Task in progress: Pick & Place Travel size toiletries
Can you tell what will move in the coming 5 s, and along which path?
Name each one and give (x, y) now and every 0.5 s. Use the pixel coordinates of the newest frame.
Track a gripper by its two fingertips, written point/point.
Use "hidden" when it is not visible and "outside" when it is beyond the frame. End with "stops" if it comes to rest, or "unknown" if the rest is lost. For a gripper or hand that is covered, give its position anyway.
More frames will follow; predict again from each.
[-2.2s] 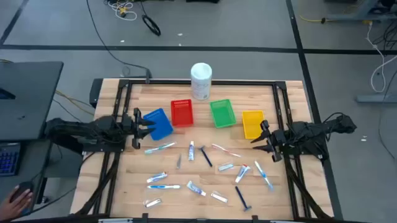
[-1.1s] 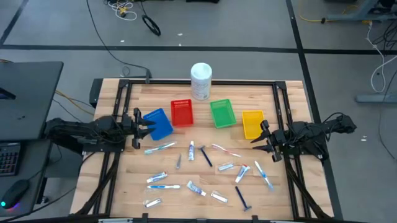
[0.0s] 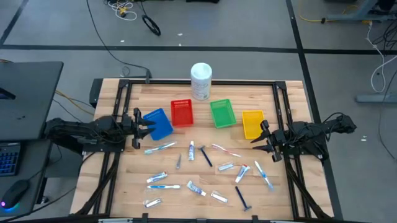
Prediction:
robot's left gripper: (156, 123)/(156, 128) (156, 123)/(156, 128) (156, 123)/(156, 128) (156, 123)/(156, 128) (156, 123)/(156, 128) (156, 122)/(156, 127) (154, 114)/(155, 118) (157, 121)/(157, 126) (167, 129)/(168, 136) (165, 148)/(167, 155) (156, 149)/(159, 155)
robot's right gripper: (253, 148)/(251, 143) (253, 148)/(251, 143) (253, 148)/(251, 143) (253, 148)/(251, 143) (253, 148)/(251, 143) (253, 147)/(251, 142) (253, 142)/(252, 137) (252, 117)/(254, 113) (240, 125)/(241, 118) (225, 129)/(227, 121) (225, 129)/(227, 121)

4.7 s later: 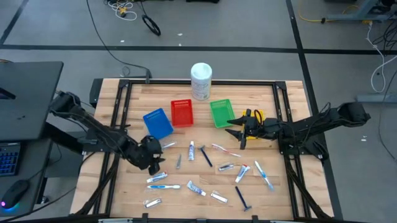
light blue toothbrush: (160, 147) (160, 147) (160, 147) (160, 147) (161, 148) (162, 136) (161, 120) (159, 117) (159, 120) stops
robot's left gripper: (162, 153)/(164, 160) (156, 148)/(159, 154) (155, 144)/(158, 150) (154, 145)/(157, 151) (157, 152)/(158, 152) (165, 146)/(165, 146) (159, 124)/(160, 124) (160, 123)/(161, 123) (156, 125)/(160, 127) (158, 124)/(163, 128) (169, 163)/(170, 170)

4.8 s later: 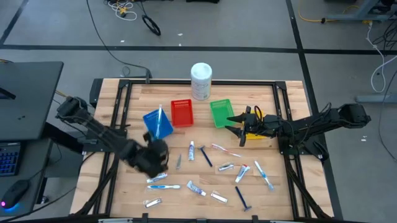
small toothpaste tube: (191, 151) (191, 151) (191, 151) (191, 151) (191, 151) (191, 151) (191, 150) (191, 147) (187, 145) stops
robot's left gripper: (168, 147)/(170, 153) (168, 167)/(169, 174) (170, 164)/(172, 170) (173, 162)/(176, 168) (176, 163)/(178, 169) (176, 155)/(178, 161) (172, 152)/(175, 158) (171, 154)/(174, 160) (174, 151)/(177, 156) (175, 147)/(179, 153) (177, 147)/(179, 152)
robot's right gripper: (225, 127)/(227, 119) (225, 129)/(226, 121) (222, 136)/(223, 128) (217, 140)/(217, 132) (208, 156)/(207, 147) (194, 165)/(192, 157) (193, 162)/(190, 155) (189, 153)/(188, 151) (182, 148)/(182, 148) stops

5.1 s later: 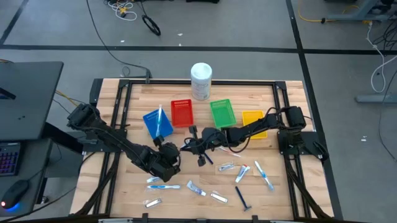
small toothpaste tube: (184, 146) (184, 146) (185, 144) (183, 133) (181, 117) (182, 111) hidden (180, 114) stops
robot's left gripper: (177, 148)/(180, 153) (180, 149)/(182, 152) (181, 149)/(181, 149) (178, 142)/(178, 142) (176, 120)/(176, 120) (179, 113)/(179, 114) (178, 112)/(180, 116) (171, 120)/(174, 125) (163, 133)/(165, 137) (159, 137)/(162, 142) (165, 137)/(167, 142)
robot's right gripper: (181, 150)/(181, 150) (181, 150)/(181, 150) (183, 151)/(182, 150) (191, 148)/(190, 144) (193, 146)/(193, 140) (193, 146)/(193, 140) (193, 146)/(192, 140) (191, 153)/(189, 145) (194, 151)/(193, 142) (202, 153)/(203, 145) (204, 160)/(206, 152)

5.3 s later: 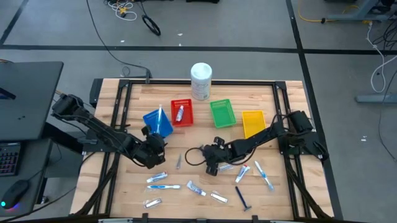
dark disposable razor: (207, 154) (205, 152) (203, 150) (218, 113) (222, 110) (223, 114) stops
robot's right gripper: (205, 161)/(207, 153) (205, 157)/(206, 155) (205, 155)/(205, 153) (220, 115)/(221, 114) (224, 111)/(225, 110) (222, 117)/(224, 115) (216, 116)/(219, 112) (216, 150)/(216, 144) (223, 170)/(222, 164) stops

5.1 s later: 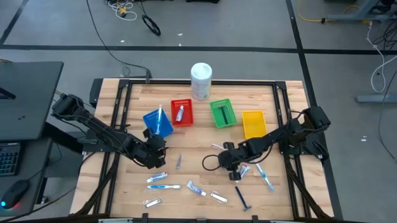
robot's left gripper: (166, 142)/(168, 147) (167, 141)/(169, 146) (167, 141)/(169, 146) (168, 140)/(170, 145) (170, 140)/(172, 145) (171, 137)/(174, 142) (176, 143)/(178, 148) (177, 173)/(177, 178) (170, 185)/(170, 191) (168, 183)/(168, 187) (169, 182)/(169, 183)
robot's right gripper: (224, 169)/(223, 167) (228, 143)/(228, 140) (248, 123)/(249, 121) (252, 124)/(254, 121) (251, 124)/(253, 119) (229, 122)/(232, 118) (220, 138)/(220, 132) (209, 133)/(208, 127) (208, 130)/(208, 124) stops

